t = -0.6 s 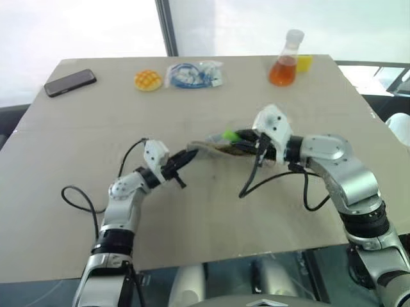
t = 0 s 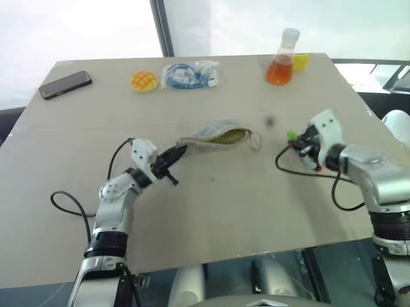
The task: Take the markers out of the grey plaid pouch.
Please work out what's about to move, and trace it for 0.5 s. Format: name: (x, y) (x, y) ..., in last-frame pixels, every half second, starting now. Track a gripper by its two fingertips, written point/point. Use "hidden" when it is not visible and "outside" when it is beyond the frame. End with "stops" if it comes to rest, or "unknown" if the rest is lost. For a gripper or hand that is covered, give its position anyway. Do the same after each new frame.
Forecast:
grey plaid pouch: (215, 137) (206, 136)
green-capped marker: (302, 151) (291, 161)
left gripper: (188, 145)/(186, 149) (179, 140)/(177, 144)
right gripper: (290, 145)/(297, 138) (279, 159)/(293, 146)

